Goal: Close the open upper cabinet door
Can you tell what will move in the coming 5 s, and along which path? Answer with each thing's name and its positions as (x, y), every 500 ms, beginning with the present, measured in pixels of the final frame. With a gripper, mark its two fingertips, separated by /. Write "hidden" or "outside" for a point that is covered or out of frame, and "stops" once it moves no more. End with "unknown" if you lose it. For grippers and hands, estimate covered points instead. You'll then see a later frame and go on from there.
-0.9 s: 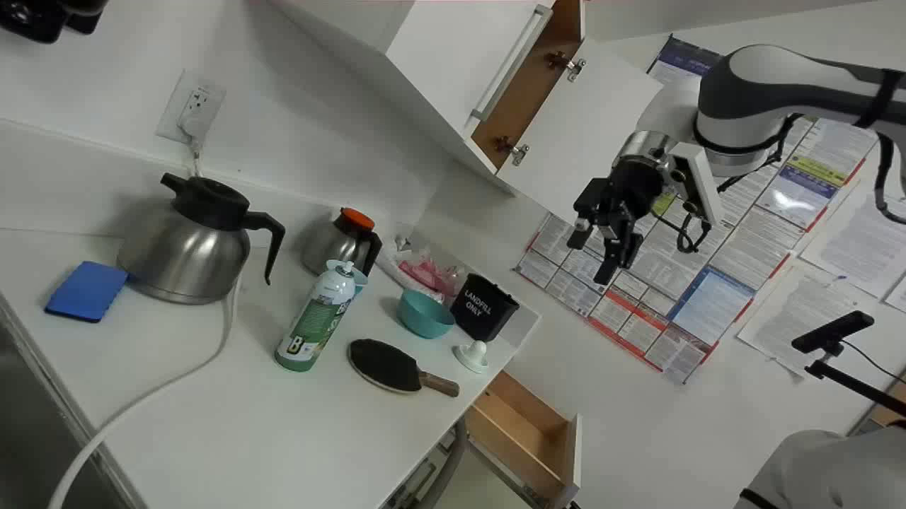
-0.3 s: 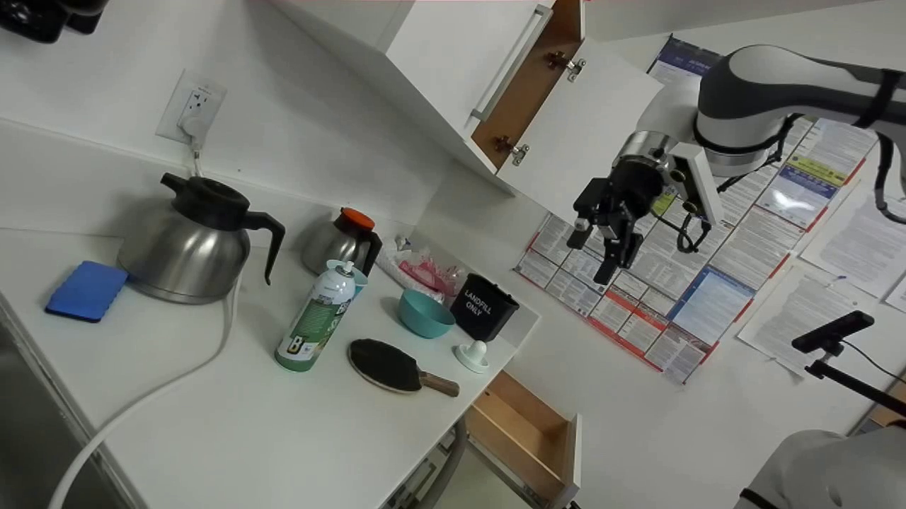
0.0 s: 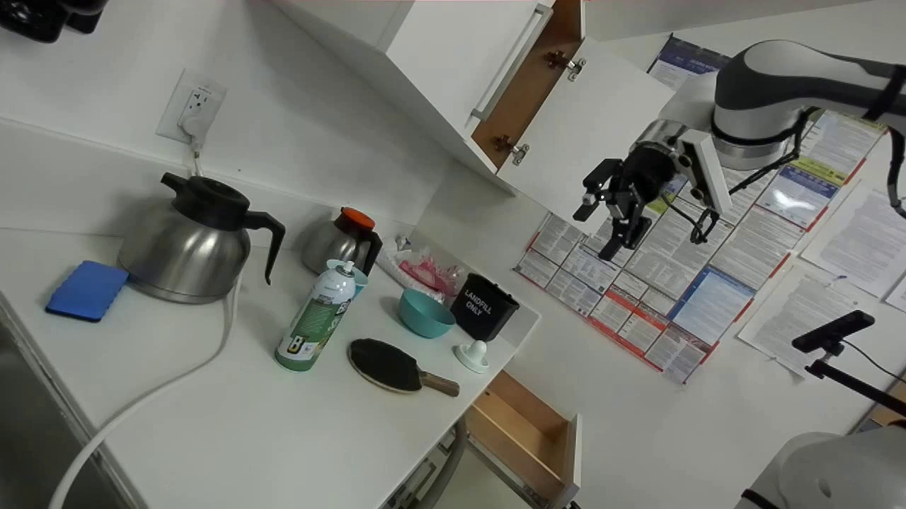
gripper: (600, 257)/(579, 220) (625, 217)/(607, 179) (646, 219)/(628, 187) (650, 227)/(631, 198) (655, 233)/(639, 202) (654, 232)/(644, 203) (642, 233)/(636, 203) (638, 241)/(631, 212) (627, 246)/(622, 219) (611, 242)/(609, 214) (597, 232)/(597, 213)

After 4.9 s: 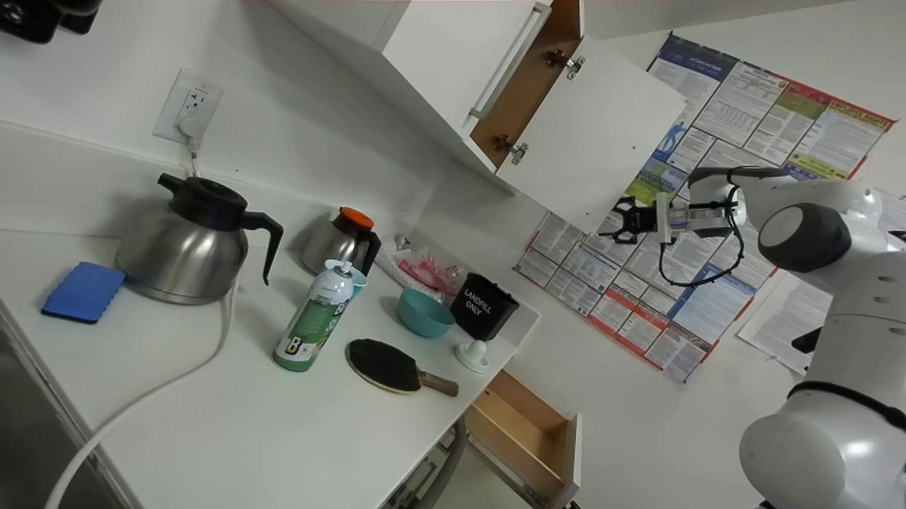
white cabinet door: (589, 136) (589, 136) (593, 133) (592, 127) (590, 120) (589, 114) (586, 108) (583, 104) (579, 102) (558, 90) (528, 82)
gripper: (599, 234)/(598, 212) (591, 223)/(591, 217) (589, 219)/(589, 219) (595, 217)/(595, 217) (594, 204)/(594, 204) (583, 186)/(583, 186) (574, 179)/(574, 179) (573, 181)/(573, 181) (562, 176)/(563, 176) (532, 156)/(532, 156) (499, 135)/(499, 135)

